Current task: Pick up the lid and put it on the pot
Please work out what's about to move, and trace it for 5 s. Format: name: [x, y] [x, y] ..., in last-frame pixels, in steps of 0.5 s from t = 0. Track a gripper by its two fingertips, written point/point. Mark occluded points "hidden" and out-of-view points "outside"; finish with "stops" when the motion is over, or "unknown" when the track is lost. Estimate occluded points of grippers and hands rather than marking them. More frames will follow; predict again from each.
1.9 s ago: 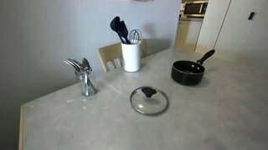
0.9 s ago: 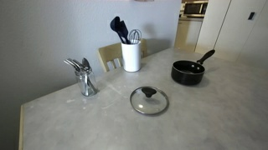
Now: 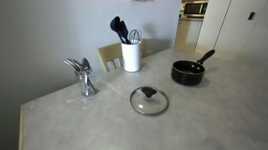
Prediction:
gripper: outside [241, 37]/[243, 49] [205, 49]/[204, 62] [201, 51]/[199, 62] [184, 58]/[182, 69] [164, 65]/[164, 75] [166, 68]/[163, 79] [158, 83]/[153, 95] [150, 84]/[144, 96] [151, 85]/[146, 96] [151, 88]/[147, 96]

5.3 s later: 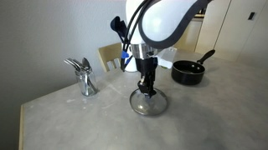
glass lid with black knob: [149, 101] [149, 102] [156, 91] [164, 79] [169, 74] [177, 71] [190, 67] [200, 64] [197, 61] [195, 61] [193, 63]
gripper: [151, 92]/[148, 98] [151, 93]/[148, 99] [154, 83]/[152, 89] [162, 68]/[161, 73] [170, 64]/[169, 69] [176, 64]/[176, 68] [192, 58]/[194, 62] [202, 57]/[204, 60] [201, 54]/[203, 57] [195, 55]/[196, 58] [189, 59]/[191, 61]

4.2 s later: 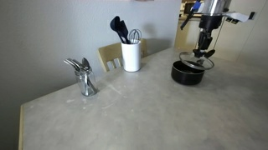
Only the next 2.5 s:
glass lid with black knob: [196, 60] [194, 62] [192, 63] [191, 64] [192, 66] [192, 68]
gripper: [199, 54]/[200, 57] [192, 57]/[193, 60] [189, 59]/[191, 61] [192, 58]/[194, 61] [193, 61]/[195, 64] [193, 61]/[195, 65]

